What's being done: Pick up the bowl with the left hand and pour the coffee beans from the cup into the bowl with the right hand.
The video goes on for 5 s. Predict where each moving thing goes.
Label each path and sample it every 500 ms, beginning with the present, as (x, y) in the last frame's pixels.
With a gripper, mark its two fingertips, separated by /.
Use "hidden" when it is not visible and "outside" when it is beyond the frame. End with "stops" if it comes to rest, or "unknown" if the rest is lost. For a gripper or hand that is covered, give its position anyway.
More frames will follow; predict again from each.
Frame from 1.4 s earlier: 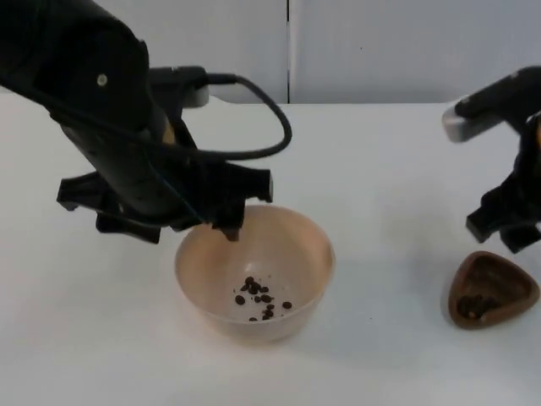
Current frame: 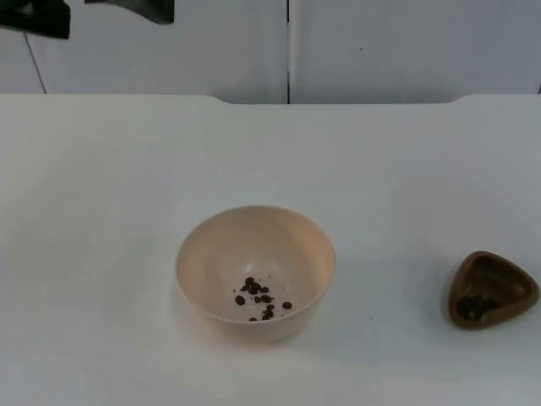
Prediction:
robot's left gripper: (72, 18)/(156, 4) outside outside outside outside outside outside outside outside outside outside

